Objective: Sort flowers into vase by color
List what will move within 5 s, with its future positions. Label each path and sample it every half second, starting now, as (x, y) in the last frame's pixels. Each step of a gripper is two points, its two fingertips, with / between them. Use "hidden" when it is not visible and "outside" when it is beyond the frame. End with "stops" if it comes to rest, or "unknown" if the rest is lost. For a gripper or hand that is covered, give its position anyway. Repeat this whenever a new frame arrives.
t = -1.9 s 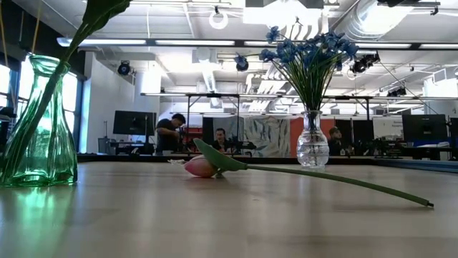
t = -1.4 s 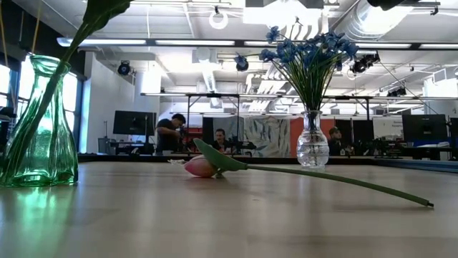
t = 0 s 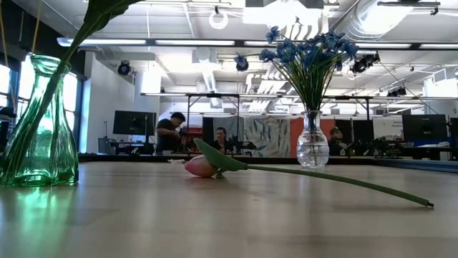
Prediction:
blue flower sprig: hidden (312, 2) (352, 44) (339, 41) (330, 42) (326, 48) (323, 53) (316, 70) (315, 64) (316, 54) (311, 68)
robot's right gripper: outside outside (345, 81)/(345, 81) (330, 42)/(330, 42) (318, 62)/(318, 62) (316, 66)/(316, 66) (314, 74)/(314, 74) (309, 95)/(311, 96) (306, 86)/(312, 90) (310, 65)/(315, 71) (314, 90)/(314, 90)

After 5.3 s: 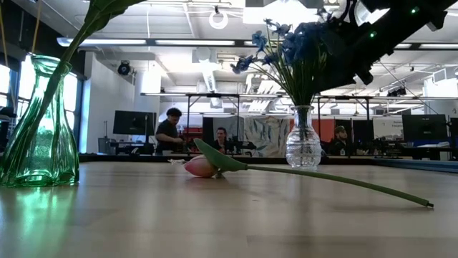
green glass vase: (39, 125) (39, 125) (39, 125) (39, 125) (39, 125) (39, 125) (42, 126) (67, 129) (106, 135) stops
single pink tulip: (290, 171) (290, 171) (290, 171) (290, 171) (289, 170) (289, 170) (289, 170) (289, 170) (289, 170) (288, 170) (242, 108)
bunch of pink tulips: (68, 57) (68, 57) (68, 57) (68, 57) (68, 57) (68, 57) (70, 57) (94, 59) (128, 72) (128, 77) (128, 77)
robot's left gripper: outside outside outside outside outside (29, 95)/(13, 90) (57, 101)/(37, 92) (94, 95)/(89, 92) (118, 103)/(124, 105) (103, 130)/(103, 138) (59, 105)/(38, 90)
robot's right gripper: (312, 91)/(314, 92) (328, 93)/(335, 103) (367, 107)/(371, 116) (286, 131)/(291, 140) (254, 182)/(261, 180) (263, 180)/(264, 180) (263, 180)/(263, 180) (262, 179)/(262, 179) (261, 179)/(261, 179) (261, 179)/(261, 179) (199, 152)/(199, 152)

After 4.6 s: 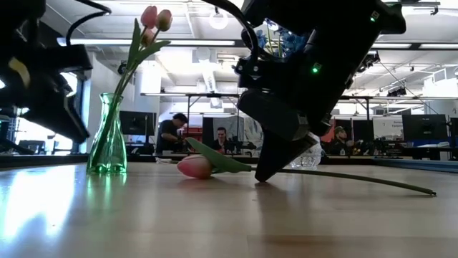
single pink tulip: (288, 170) (231, 93) (194, 31) (190, 9) (178, 7) (144, 6) (113, 6) (101, 8) (101, 10) (108, 34) (129, 68)
robot's left gripper: (93, 134)/(90, 140) (54, 81)/(21, 55) outside outside outside outside outside outside outside (111, 21)/(110, 18) (80, 77)/(78, 74)
robot's right gripper: (260, 179)/(260, 179) (185, 145)/(186, 145) outside outside outside (179, 41)/(185, 54) (188, 67)/(196, 77) stops

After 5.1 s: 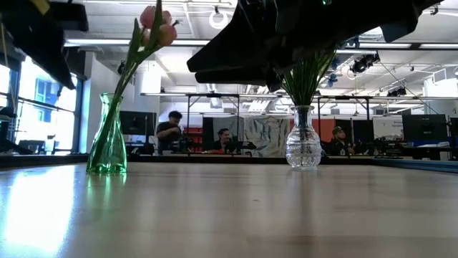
green glass vase: (107, 135) (107, 135) (108, 135) (117, 137) (126, 136) (131, 135) (132, 137) (135, 140) stops
single pink tulip: (134, 75) (134, 75) (135, 75) (141, 81) (148, 86) (148, 89) (146, 95) (148, 99) stops
bunch of pink tulips: (128, 77) (128, 77) (129, 77) (134, 83) (143, 86) (144, 89) (141, 92) (145, 96) stops
robot's left gripper: (78, 87)/(77, 84) (97, 127)/(97, 125) (115, 109)/(117, 106) (121, 112)/(122, 111) (129, 114)/(132, 115) (136, 112)/(140, 112) (133, 117)/(136, 116) (136, 122)/(139, 122) (132, 126)/(139, 126) (123, 140)/(130, 138) (134, 91)/(129, 78)

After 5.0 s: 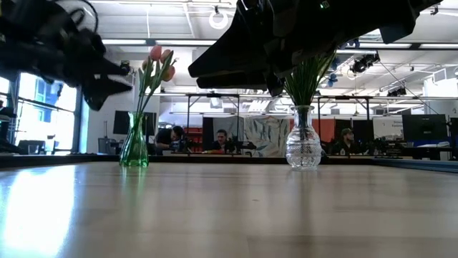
robot's left gripper: (134, 91)/(129, 78) (116, 41)/(103, 25) (117, 54)/(108, 40) (120, 64)/(113, 52) (120, 64)/(113, 52) (120, 64)/(113, 52) (121, 68)/(113, 56) (121, 72)/(114, 61) stops
robot's right gripper: (191, 74)/(198, 84) (191, 74)/(198, 84) (190, 69)/(197, 81) (291, 23)/(286, 39) (352, 6)/(343, 22) (378, 2)/(367, 17) (388, 21)/(376, 34) (397, 41)/(382, 54) (377, 35)/(367, 45) (373, 56)/(363, 65) (371, 57)/(362, 67)

